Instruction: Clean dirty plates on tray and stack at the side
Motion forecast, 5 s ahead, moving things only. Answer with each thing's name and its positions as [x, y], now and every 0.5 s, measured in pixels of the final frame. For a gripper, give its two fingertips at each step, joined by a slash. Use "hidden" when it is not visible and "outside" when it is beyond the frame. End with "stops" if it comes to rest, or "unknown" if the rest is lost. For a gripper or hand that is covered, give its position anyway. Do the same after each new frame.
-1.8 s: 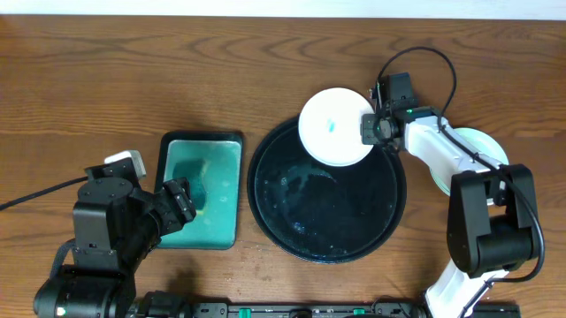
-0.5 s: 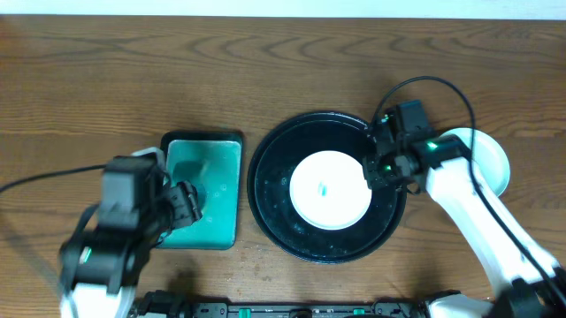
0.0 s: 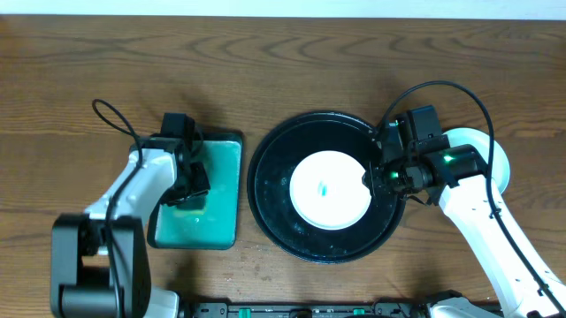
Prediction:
white plate: [331, 190] [331, 190] [330, 190] [328, 190] [323, 189] [317, 187] stops
green sponge: [190, 189] [189, 194] [222, 172] [291, 173] [310, 177] [300, 176] [307, 180] [315, 186] [279, 176] [228, 171] [299, 165]
robot's left gripper: [181, 196]/[197, 191] [188, 202]/[190, 201] [212, 172]/[214, 172] [294, 179]/[296, 179] [322, 197]/[324, 197] [285, 181]/[287, 181] [335, 183]/[337, 183] [336, 196]/[337, 196] [273, 180]/[276, 180] [216, 171]/[218, 170] [297, 173]/[299, 173]
robot's right gripper: [364, 180]/[370, 180] [381, 173]/[397, 176] [365, 180]/[375, 181] [362, 190]/[362, 190] [361, 191]/[361, 191] [354, 193]/[354, 193] stops

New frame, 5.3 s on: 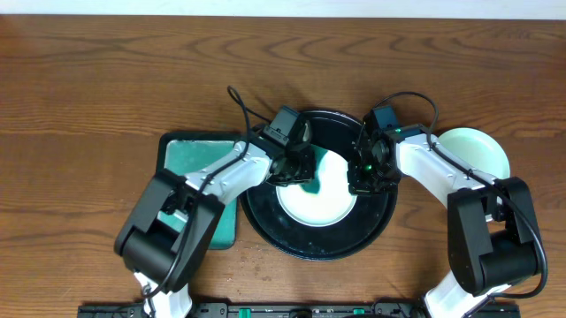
white plate: [317, 187] [318, 185] [319, 185] [319, 185] [318, 185] [310, 181] [253, 142] [218, 134] [187, 127] [192, 127] [202, 129]
green sponge: [310, 170] [331, 167] [329, 181] [285, 182] [219, 174] [194, 202] stops
robot's left gripper: [312, 174]/[314, 174] [341, 175]/[342, 175] [327, 193]/[329, 192] [281, 186]/[283, 187] [198, 178]/[201, 177] [177, 200]/[203, 193] [155, 192]/[193, 182] stops
robot's right gripper: [354, 192]/[354, 192] [355, 193]/[355, 193] [355, 192]/[355, 192] [355, 192]/[355, 192] [355, 191]/[355, 191] [353, 185]/[353, 185] [284, 127]/[284, 127] [238, 128]/[238, 128] [233, 109]/[233, 109] [234, 108]/[234, 108] [245, 116]/[245, 116]

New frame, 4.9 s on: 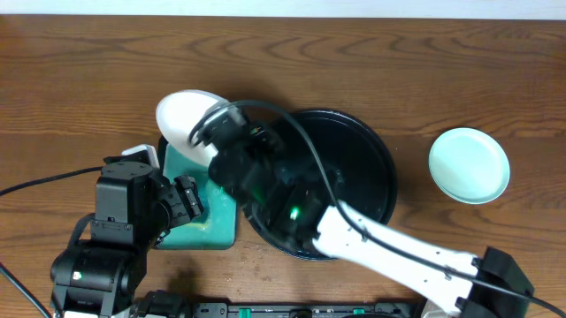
white plate: [196, 127] [267, 135] [451, 135] [465, 166] stops
robot's left gripper: [153, 193]/[192, 182] [154, 193]/[193, 182] [155, 193]/[194, 182] [155, 193]/[194, 182] [155, 193]/[194, 182] [155, 193]/[194, 183] [155, 193]/[194, 183] [155, 193]/[194, 183] [155, 193]/[194, 182] [137, 169]/[177, 159] [152, 175]/[192, 176]
robot's right gripper: [240, 112]/[240, 112] [312, 104]/[312, 104] [490, 157]/[490, 157] [475, 167]/[484, 178] [376, 181]/[412, 172] [384, 178]/[431, 159] [392, 202]/[439, 190] [391, 187]/[438, 177] stops

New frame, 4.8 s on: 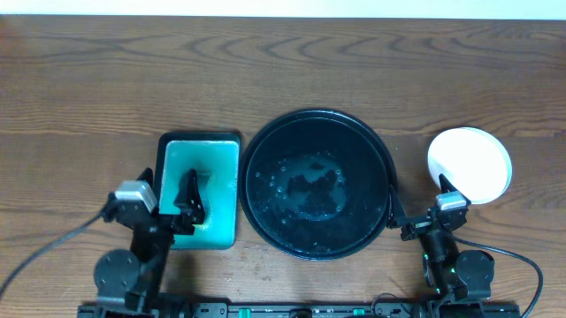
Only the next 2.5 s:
robot's left gripper: [150, 169]/[190, 170] [164, 181]/[200, 182] stops

